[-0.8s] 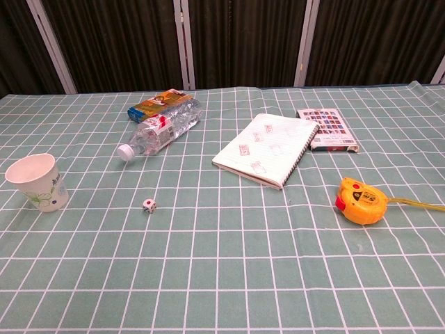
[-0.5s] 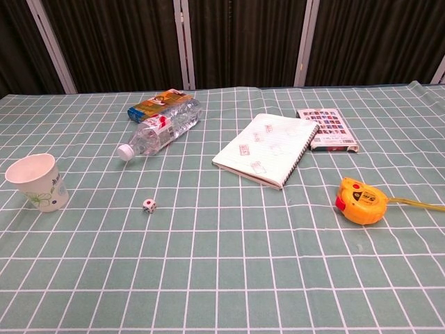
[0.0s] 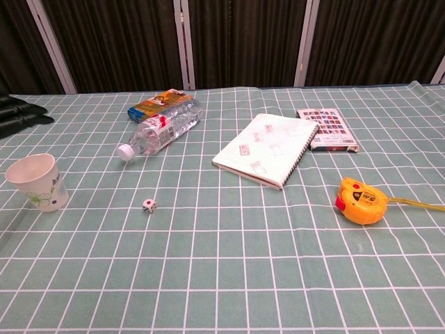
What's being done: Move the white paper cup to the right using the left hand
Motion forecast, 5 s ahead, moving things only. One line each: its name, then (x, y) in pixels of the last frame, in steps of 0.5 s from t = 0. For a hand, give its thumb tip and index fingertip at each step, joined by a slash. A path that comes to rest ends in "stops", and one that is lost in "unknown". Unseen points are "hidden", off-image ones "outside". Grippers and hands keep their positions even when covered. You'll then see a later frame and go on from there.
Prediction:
white paper cup with flower print: (40, 183) (40, 183) (37, 178) (38, 173) (56, 183) (67, 182) (74, 182) (74, 182) (72, 181) (83, 164) (116, 158)
left five-fingered robot hand: (0, 185)/(54, 120) (22, 207)/(91, 166) (26, 199)/(67, 166) (36, 190)/(49, 161) (55, 193)/(70, 170) (41, 196)/(78, 142) (41, 202)/(99, 138) (57, 208)/(118, 164) (64, 205)/(102, 175) (84, 178)/(98, 146) (116, 160)/(115, 128)

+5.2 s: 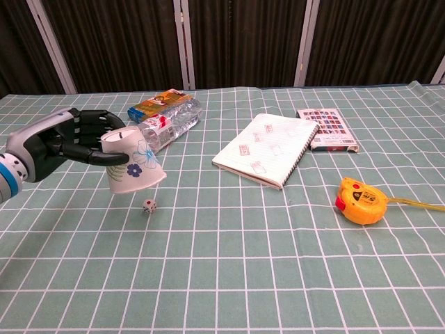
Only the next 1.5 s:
white paper cup with flower print: (132, 161) (143, 183) (149, 189) (149, 189)
left five-fingered robot hand: (129, 159)/(125, 129) (141, 179)/(137, 145) (127, 169)/(124, 106) (58, 132)/(56, 45)

